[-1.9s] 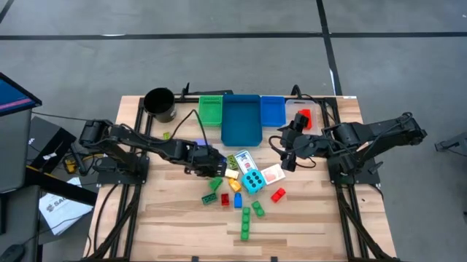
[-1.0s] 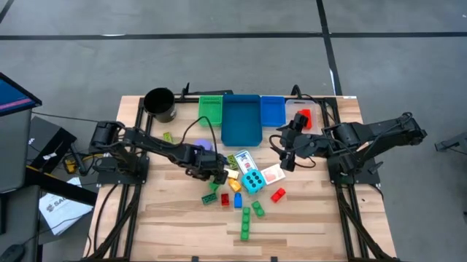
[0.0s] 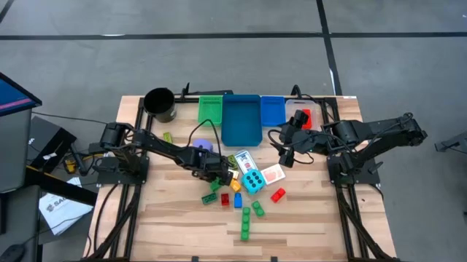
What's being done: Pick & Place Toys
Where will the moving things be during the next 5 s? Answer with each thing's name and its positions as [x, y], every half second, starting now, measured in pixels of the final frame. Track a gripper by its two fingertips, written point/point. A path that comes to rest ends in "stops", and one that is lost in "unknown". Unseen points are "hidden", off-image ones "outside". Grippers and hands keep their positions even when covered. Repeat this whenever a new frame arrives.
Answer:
green toy brick: [215, 184] [214, 187] [214, 189] [214, 189] [215, 189] [215, 189] [215, 189] [216, 188] [217, 186] [218, 180] [219, 164]
dark green toy brick: [209, 199] [209, 199] [209, 200] [210, 201] [210, 202] [210, 202] [211, 201] [211, 201] [212, 199] [213, 193] [216, 178]
robot's left gripper: [216, 180]/[225, 183] [214, 182]/[223, 186] [214, 185]/[221, 189] [223, 171]/[223, 171] [209, 175]/[211, 179] [204, 177]/[207, 189] [212, 181]/[215, 194] [212, 186]/[215, 199] [214, 187]/[215, 193] [214, 182]/[216, 188] [217, 163]/[220, 169]
robot's right gripper: [271, 143]/[277, 127] [271, 143]/[277, 127] [271, 143]/[277, 127] [271, 143]/[277, 126] [271, 142]/[279, 127] [270, 146]/[279, 134] stops

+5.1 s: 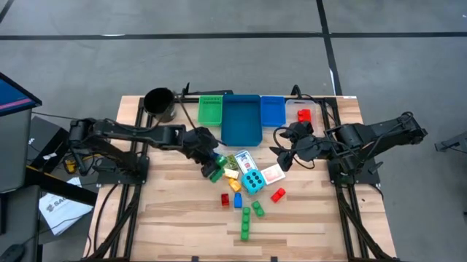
green toy brick: [220, 160] [217, 181] [217, 188] [218, 188] [218, 189] [218, 190] [218, 190] [217, 189] [217, 189] [217, 189] [220, 177]
dark green toy brick: [217, 175] [212, 193] [212, 201] stops
robot's left gripper: [217, 162]/[220, 168] [214, 180]/[215, 187] [214, 188]/[216, 196] [214, 188]/[217, 197] [215, 186]/[218, 196] [216, 181]/[220, 190] [217, 181]/[221, 191] [218, 184]/[222, 193] [218, 183]/[222, 192] [218, 186]/[220, 192] [224, 172]/[226, 178]

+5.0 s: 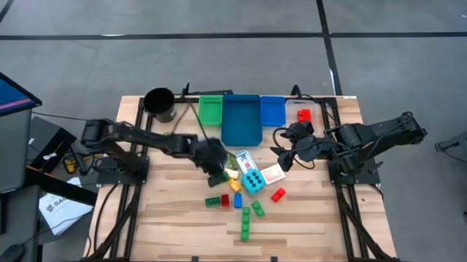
green toy brick: [220, 177] [237, 153] [264, 151] [275, 137] stops
robot's left gripper: [224, 172]/[226, 178] [234, 138]/[236, 142] [241, 112]/[241, 112] [242, 125]/[242, 126] [240, 126]/[241, 134] [239, 128]/[241, 135] [239, 130]/[241, 136] [238, 126]/[240, 131] [239, 134]/[241, 140] [240, 144]/[241, 150] [240, 144]/[241, 151]
robot's right gripper: [271, 148]/[280, 135] [269, 144]/[279, 131] [261, 139]/[270, 124] [270, 137]/[280, 123] [266, 138]/[278, 128] [257, 151]/[268, 142] [253, 150]/[264, 140] [277, 156]/[284, 143] [288, 193]/[281, 177] [282, 203]/[276, 188] [281, 207]/[274, 193]

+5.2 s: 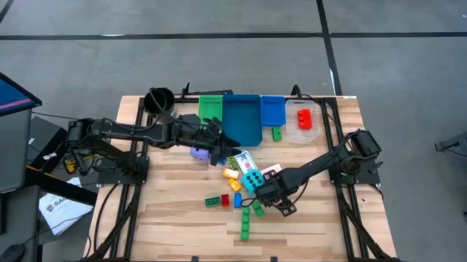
narrow red toy brick: hidden hidden [270, 188] [281, 162] [301, 128] [307, 118] [304, 119] [300, 124] [296, 133] stops
robot's left gripper: [241, 146]/[241, 152] [241, 146]/[241, 153] [240, 145]/[241, 151] [238, 133]/[240, 140] [238, 129]/[240, 135] [238, 115]/[241, 121] [238, 116]/[241, 122] [238, 117]/[241, 122] [238, 116]/[241, 121] [236, 114]/[240, 119] [234, 114]/[238, 119]
robot's right gripper: [279, 205]/[273, 192] [274, 201]/[272, 196] [270, 196]/[270, 191] [273, 162]/[276, 158] [308, 124]/[314, 122] [310, 108]/[316, 106] [303, 121]/[308, 119] [298, 131]/[302, 128] [295, 136]/[301, 129] [286, 128]/[292, 122] [272, 140]/[278, 136]

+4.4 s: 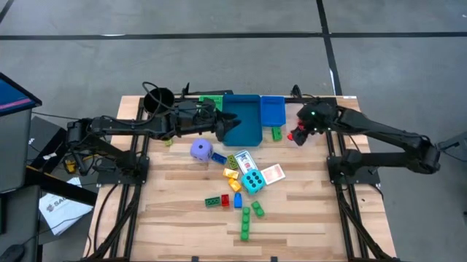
narrow red toy brick: [295, 135] [295, 135] [295, 135] [296, 135] [296, 135] [297, 132] [297, 129] [298, 128] stops
clear plastic container: [302, 124] [302, 124] [302, 124] [302, 124] [302, 124] [304, 121] [305, 119] [306, 117] stops
large red toy brick: [305, 123] [305, 123] [305, 123] [305, 123] [305, 123] [307, 120] [309, 118] [310, 116] stops
robot's left gripper: [237, 115]/[241, 120] [235, 112]/[239, 116] [231, 123]/[235, 128] [231, 121]/[235, 127] stops
robot's right gripper: [290, 131]/[297, 124] [274, 137]/[280, 132] [267, 151]/[273, 149] [268, 153]/[275, 152] [268, 149]/[278, 147] [271, 142]/[281, 141] [273, 136]/[284, 136] [273, 133]/[283, 133] [271, 138]/[282, 137] [268, 137]/[274, 137] [269, 138]/[276, 137]

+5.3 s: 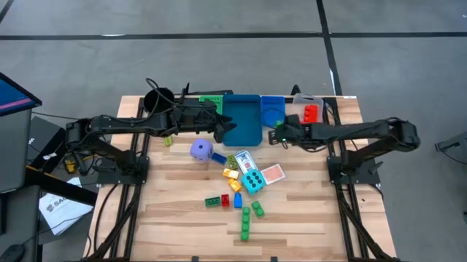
green toy brick: [279, 127] [302, 114] [304, 119] [306, 124] hidden hidden hidden hidden hidden hidden hidden
robot's left gripper: [232, 119]/[236, 124] [232, 118]/[236, 123] [232, 117]/[236, 122] [232, 117]/[236, 122] [231, 123]/[235, 129] [220, 141]/[221, 150] [216, 147]/[215, 156] [218, 157]/[215, 166] [218, 157]/[215, 166] [223, 155]/[220, 164] [221, 149]/[218, 161]
robot's right gripper: [278, 130]/[285, 129] [300, 117]/[308, 117] [305, 114]/[314, 114] [298, 114]/[307, 113] [267, 135]/[270, 127] [262, 143]/[265, 136] [253, 153]/[256, 147] [254, 148]/[256, 143] stops

